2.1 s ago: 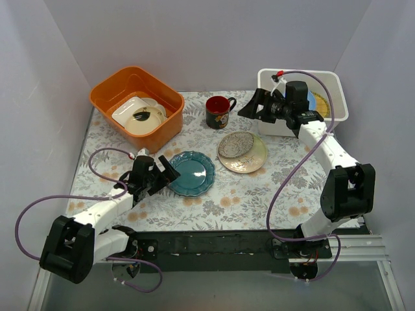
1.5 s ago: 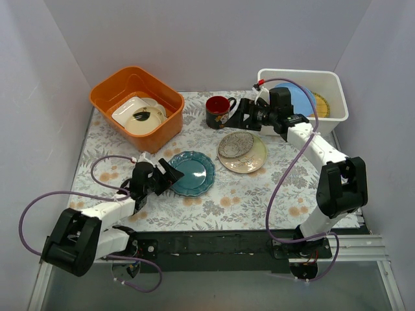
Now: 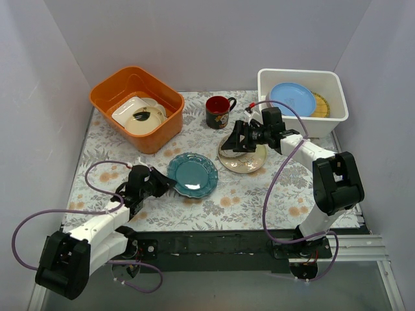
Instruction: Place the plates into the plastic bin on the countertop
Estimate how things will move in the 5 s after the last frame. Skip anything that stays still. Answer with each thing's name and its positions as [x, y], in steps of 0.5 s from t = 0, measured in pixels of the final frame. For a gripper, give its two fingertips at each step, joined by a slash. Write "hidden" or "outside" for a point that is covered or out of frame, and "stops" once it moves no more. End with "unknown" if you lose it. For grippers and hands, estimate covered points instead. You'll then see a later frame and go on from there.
robot's left gripper: [173, 182]/[175, 181] [172, 181]/[173, 180] [172, 180]/[173, 179] [171, 183]/[173, 181] [170, 182]/[171, 181] [171, 183]/[172, 182] [177, 181]/[178, 180] [177, 181]/[178, 180] [176, 181]/[178, 179] [174, 176]/[186, 171] [174, 175]/[187, 169]
robot's right gripper: [222, 148]/[232, 150] [221, 152]/[231, 155] [214, 161]/[224, 163] [202, 172]/[213, 174] [201, 169]/[208, 171] [204, 167]/[208, 169] [201, 175]/[205, 176] [203, 175]/[205, 176] [203, 174]/[205, 175] [198, 170]/[199, 171] [198, 172]/[199, 172]

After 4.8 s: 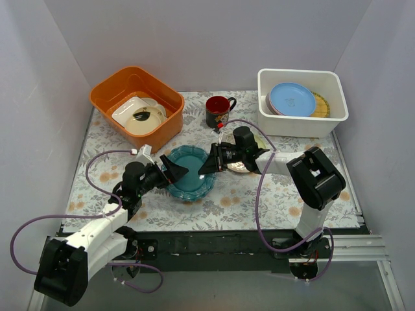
teal scalloped plate: [189, 173] [190, 172] [199, 163] [209, 145] [213, 132] [217, 120] [230, 107] [246, 99] [266, 85] [280, 81] [288, 81]
robot's right gripper: [198, 172]/[199, 172] [198, 170]/[200, 170] [209, 161]/[210, 162] [217, 145]/[219, 145] [220, 136]/[222, 136] [226, 121]/[228, 121] [239, 109]/[240, 110] [254, 102]/[256, 103] [273, 89]/[274, 91] [288, 87]/[288, 89] [297, 86]/[297, 88]

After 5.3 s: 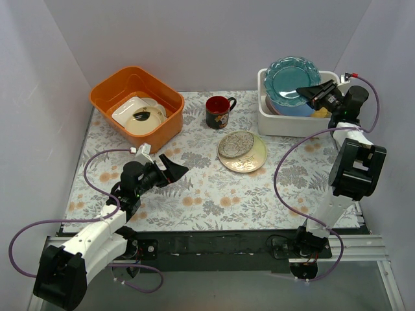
teal scalloped plate: [292, 82] [294, 85] [295, 89] [295, 90] [294, 91] [293, 92] [296, 95] [299, 99] [304, 100] [309, 101] [309, 101]
robot's right gripper: [298, 88]/[298, 91] [299, 93]/[300, 96] [301, 93]/[302, 95] [301, 96]/[302, 99] [300, 97]/[301, 100] [297, 94]/[300, 100] [299, 97]/[310, 108] [307, 96]/[322, 107] [315, 85]/[332, 95] [295, 90]/[312, 98] [269, 111]/[286, 116]

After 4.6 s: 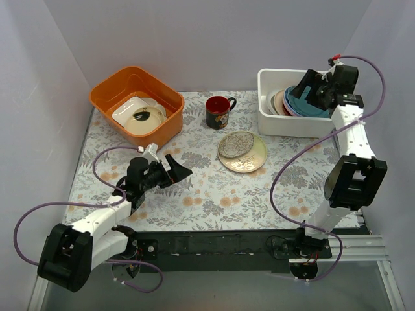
robot's left gripper: [178, 177]/[192, 171] [179, 176]/[193, 170] [181, 176]/[194, 170] [181, 176]/[194, 170] [181, 175]/[194, 170] [181, 176]/[194, 171] [180, 176]/[193, 172] [181, 179]/[194, 173] [192, 167]/[203, 160] [204, 158]/[215, 151] [204, 156]/[214, 148]
robot's right gripper: [291, 93]/[308, 101] [266, 113]/[282, 118] [242, 143]/[257, 147] [234, 149]/[247, 152] [234, 152]/[245, 155] [226, 152]/[232, 153] [223, 160]/[233, 160] [221, 152]/[232, 151] [221, 148]/[232, 146] [215, 149]/[226, 147] [217, 156]/[227, 154]

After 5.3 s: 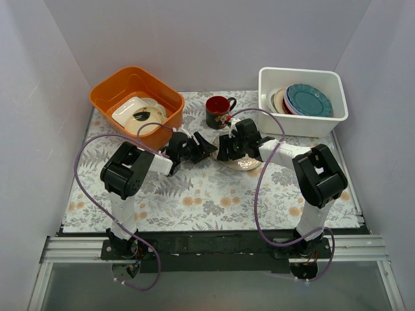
small speckled plate: [229, 144] [229, 145] [229, 147] [227, 148] [226, 148] [229, 148] [230, 149] [231, 150] [231, 151] [233, 147] [242, 131]
robot's left gripper: [208, 154]/[216, 148] [216, 154]/[217, 153] [215, 155]/[217, 154] [214, 157]/[215, 157] [211, 154]/[212, 153] [215, 155]/[216, 154] [217, 154]/[218, 154] [216, 156]/[218, 155] [213, 155]/[221, 153] [208, 151]/[218, 150] [204, 155]/[217, 154]
robot's right gripper: [217, 159]/[227, 157] [216, 160]/[225, 157] [215, 161]/[228, 158] [220, 149]/[236, 146] [233, 145]/[249, 144] [238, 142]/[252, 143] [236, 144]/[246, 145] [237, 147]/[237, 147] [239, 148]/[239, 148] [240, 143]/[241, 143] [248, 129]/[248, 129]

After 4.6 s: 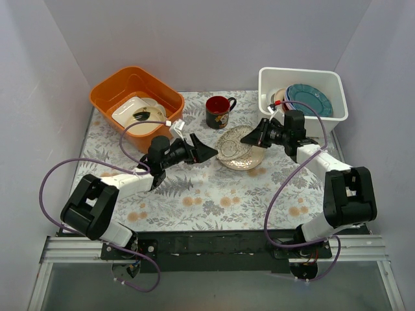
small speckled plate: [235, 143] [245, 127] [258, 113] [276, 103] [290, 95] [297, 93] [297, 96] [292, 102] hidden hidden hidden
robot's left gripper: [206, 152]/[218, 151] [205, 154]/[218, 153] [206, 155]/[219, 155] [206, 156]/[219, 156] [206, 157]/[219, 157] [206, 159]/[219, 158] [206, 159]/[220, 158] [206, 160]/[220, 159] [207, 160]/[221, 159] [209, 160]/[223, 158] [210, 161]/[224, 158]
robot's right gripper: [242, 140]/[242, 140] [250, 124]/[251, 124] [265, 108]/[265, 109] [281, 101]/[282, 102] [304, 96]/[304, 97] [307, 93]/[307, 94] [306, 92]/[307, 97] [301, 91]/[306, 102] [311, 82]/[320, 93] [305, 92]/[313, 103] [290, 102]/[299, 110]

